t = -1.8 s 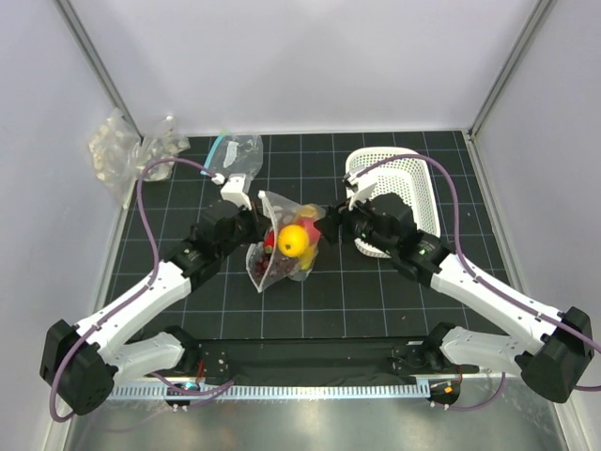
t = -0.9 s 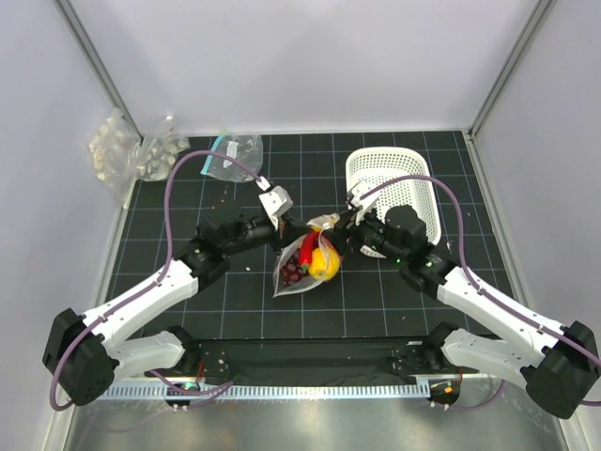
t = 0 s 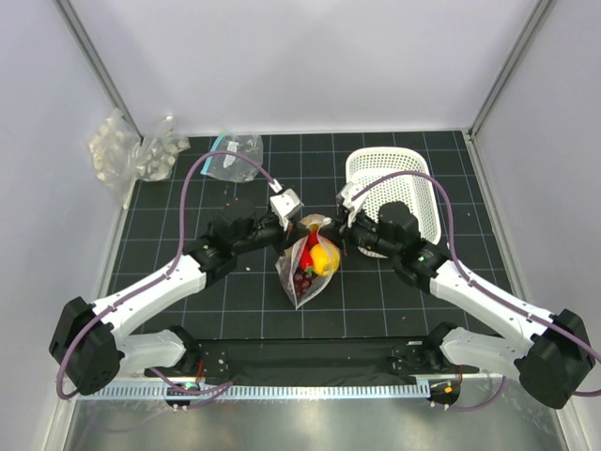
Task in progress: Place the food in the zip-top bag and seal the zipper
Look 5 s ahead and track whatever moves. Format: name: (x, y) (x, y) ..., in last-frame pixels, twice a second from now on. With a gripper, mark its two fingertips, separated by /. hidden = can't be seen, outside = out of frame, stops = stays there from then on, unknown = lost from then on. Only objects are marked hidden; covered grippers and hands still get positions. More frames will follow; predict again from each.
clear zip-top bag of toy food: (309, 261) (310, 260) (311, 262) (312, 268) (322, 263) (327, 263) (326, 267) (322, 274) (315, 286) stops
robot's left gripper: (310, 231)/(310, 231) (312, 232)/(312, 232) (315, 234)/(315, 234) (322, 238)/(326, 245) (323, 231)/(340, 260) (334, 233)/(348, 255) (344, 250)/(344, 250) (328, 259)/(328, 259) (319, 264)/(319, 264) (317, 270)/(317, 270) (315, 268)/(316, 270)
robot's right gripper: (319, 231)/(319, 231) (319, 227)/(333, 213) (314, 221)/(333, 211) (316, 220)/(320, 218) (322, 216)/(326, 214) (322, 215)/(326, 214) (330, 208)/(352, 204) (346, 213)/(369, 200) (319, 258)/(328, 236) (319, 258)/(325, 240) (323, 254)/(323, 254)

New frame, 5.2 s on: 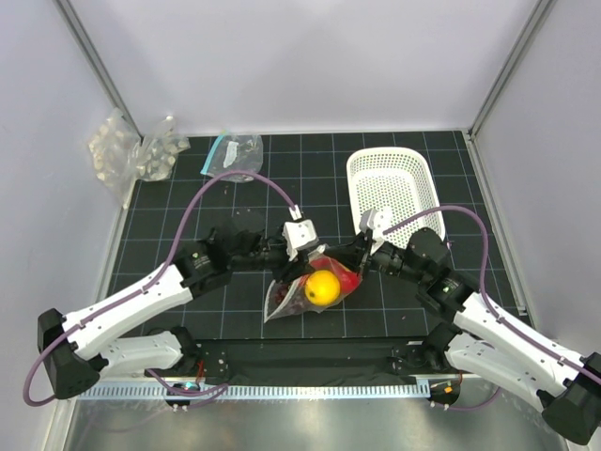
clear zip-top bag of toy food: (315, 286) (316, 285) (315, 285) (315, 285) (314, 286) (315, 290) (313, 295) (319, 287) (329, 274) (353, 264) (356, 261)
robot's left gripper: (311, 255)/(316, 270) (314, 251)/(319, 268) (318, 241)/(323, 255) (321, 244)/(321, 246) (319, 253)/(320, 255) (319, 262)/(319, 264) (316, 263)/(317, 264) (323, 259)/(323, 261) (328, 255)/(329, 257) (334, 250)/(335, 252) (300, 272)/(301, 273)
robot's right gripper: (325, 250)/(325, 250) (322, 250)/(322, 250) (321, 250)/(321, 250) (321, 250)/(321, 250) (321, 261)/(328, 239) (317, 267)/(320, 252) (314, 266)/(314, 266) (329, 255)/(329, 255) (353, 237)/(353, 237) (392, 218)/(392, 218) (401, 216)/(401, 216)

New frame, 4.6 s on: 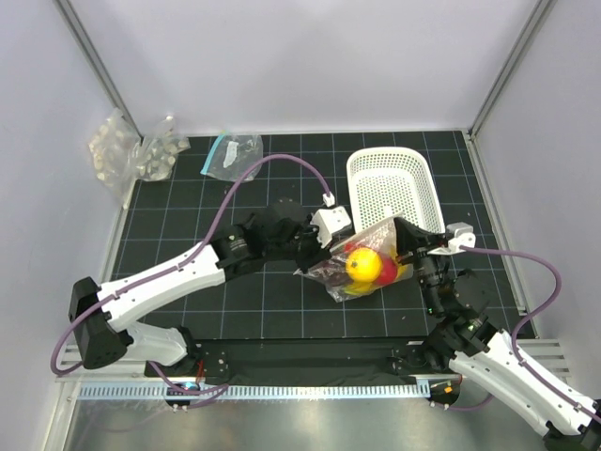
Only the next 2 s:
clear zip-top bag of toy food: (360, 261) (354, 261) (326, 252) (332, 245) (328, 234)
robot's left gripper: (330, 253)/(331, 255) (297, 272)/(298, 273) (272, 245)/(275, 247) (271, 220)/(273, 221) (266, 205)/(297, 212)
robot's right gripper: (398, 216)/(398, 216) (398, 217)/(398, 217) (355, 218)/(355, 218) (370, 214)/(370, 214) (381, 207)/(406, 209)

